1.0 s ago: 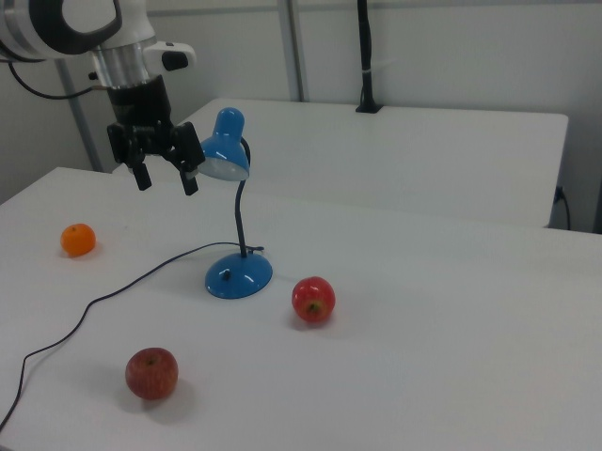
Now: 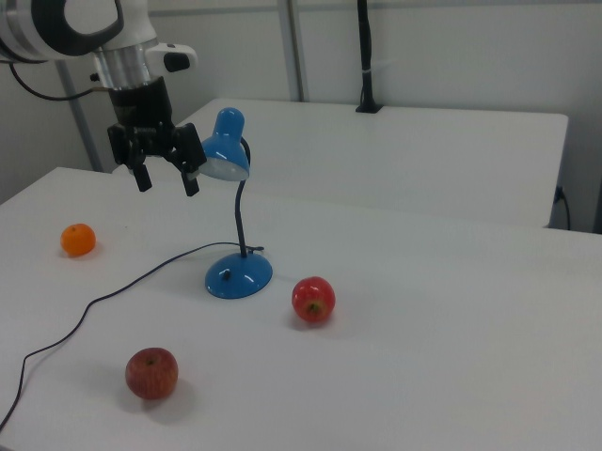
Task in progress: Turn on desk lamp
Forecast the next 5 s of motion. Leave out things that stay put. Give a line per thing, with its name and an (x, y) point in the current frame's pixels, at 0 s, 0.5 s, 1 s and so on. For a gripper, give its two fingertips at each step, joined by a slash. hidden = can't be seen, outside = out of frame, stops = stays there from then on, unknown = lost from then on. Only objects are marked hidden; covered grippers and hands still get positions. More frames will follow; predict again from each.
gripper: (193, 193)/(150, 190) (188, 197)/(156, 194) (170, 199)/(170, 199) (174, 219)/(173, 219) (189, 256)/(189, 256) (202, 270)/(202, 270) (213, 271)/(213, 271) (219, 269)/(218, 269) (223, 270)/(223, 270) (227, 272)/(227, 272) (229, 271)/(229, 271)

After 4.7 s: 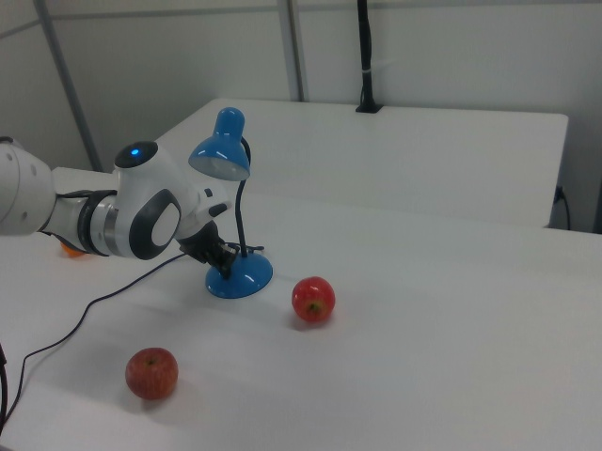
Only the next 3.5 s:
gripper: (227, 272)/(227, 272) (230, 270)/(230, 270) (231, 270)/(231, 270) (228, 272)/(228, 272) (199, 276)/(198, 276) (173, 233)/(173, 233) (170, 202)/(162, 201) (188, 193)/(149, 191)

